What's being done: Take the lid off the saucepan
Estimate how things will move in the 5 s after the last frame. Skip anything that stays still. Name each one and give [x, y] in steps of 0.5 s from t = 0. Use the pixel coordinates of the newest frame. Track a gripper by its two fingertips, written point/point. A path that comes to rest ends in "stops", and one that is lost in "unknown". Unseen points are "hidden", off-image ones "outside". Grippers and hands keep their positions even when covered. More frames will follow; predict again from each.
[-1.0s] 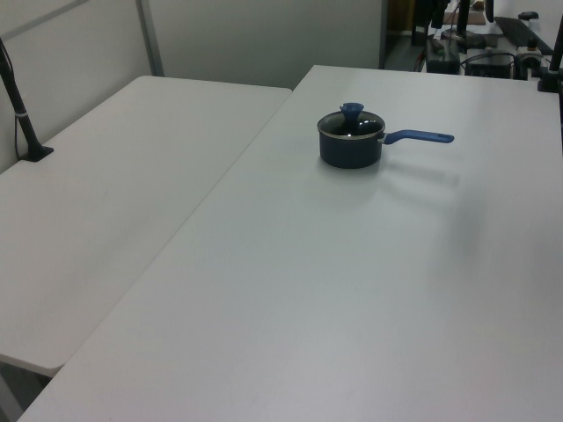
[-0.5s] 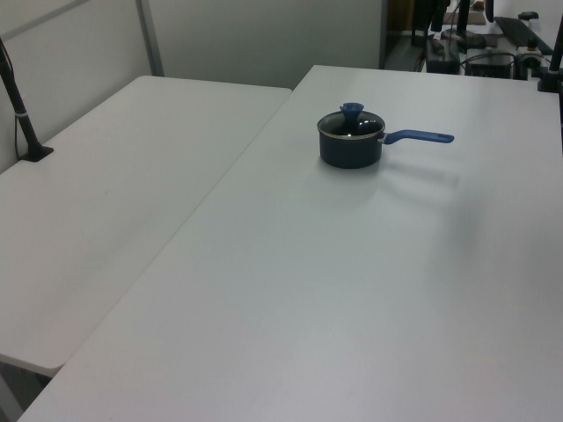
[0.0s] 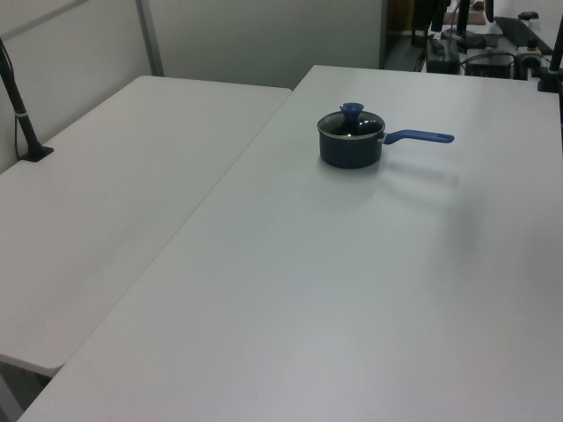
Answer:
glass lid with blue knob: [351, 122] [351, 122] [351, 122] [351, 122] [351, 119] [364, 94] [431, 136] [446, 181] [440, 196] stops
gripper: [436, 32]/[421, 47] [411, 51]/[395, 67] [378, 84]/[357, 97] [364, 103]/[341, 114] [356, 112]/[341, 119] [364, 89]/[351, 94] [432, 126]/[423, 135] [448, 180]/[440, 189] [448, 178]/[434, 195] [425, 117]/[406, 131] [427, 38]/[404, 47]

